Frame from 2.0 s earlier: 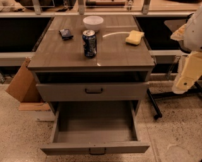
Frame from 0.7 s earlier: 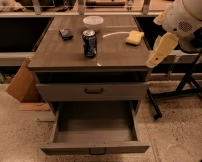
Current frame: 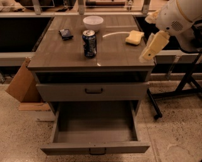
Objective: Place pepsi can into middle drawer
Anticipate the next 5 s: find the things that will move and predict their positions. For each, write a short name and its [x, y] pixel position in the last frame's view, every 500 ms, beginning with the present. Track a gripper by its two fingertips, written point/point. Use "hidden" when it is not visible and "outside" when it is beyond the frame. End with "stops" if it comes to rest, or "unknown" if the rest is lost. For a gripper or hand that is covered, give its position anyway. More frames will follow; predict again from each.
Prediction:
robot gripper with yellow fingers: [142, 60]/[146, 20] [136, 57]/[139, 19] [129, 55]/[133, 19] [122, 52]/[127, 20] [115, 50]/[121, 20] [109, 47]/[117, 20] [102, 45]/[112, 19] [95, 45]/[107, 21] [86, 47]/[98, 26] [87, 46]/[94, 32] [87, 45]/[93, 33]

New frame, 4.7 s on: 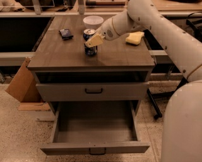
blue pepsi can: [90, 42] [90, 42] [90, 42] [89, 44] [87, 53] [85, 62] [84, 71] [83, 82] [82, 95] [82, 105] [83, 110]
robot gripper with yellow fingers: [87, 45]/[93, 34] [87, 45]/[93, 32] [88, 45]/[94, 30] [87, 49]/[93, 32] [86, 58]/[91, 41] [85, 68]/[89, 49] [84, 77]/[87, 59] [82, 88]/[85, 69] [81, 101]/[83, 83] [82, 111]/[83, 94] [83, 116]/[84, 100]

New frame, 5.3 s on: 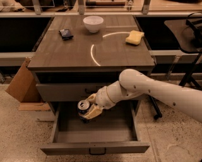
blue pepsi can: [84, 112] [91, 116] [94, 118] [96, 119] [99, 120] [101, 122] [102, 122] [102, 122] [102, 122] stops
robot gripper with yellow fingers: [83, 117]/[85, 101] [90, 121]/[92, 106] [92, 123]/[95, 108] [94, 124]/[97, 110] [98, 125]/[100, 112] [99, 126]/[102, 114] [99, 127]/[103, 115] [99, 126]/[103, 115] [99, 125]/[104, 114] stops

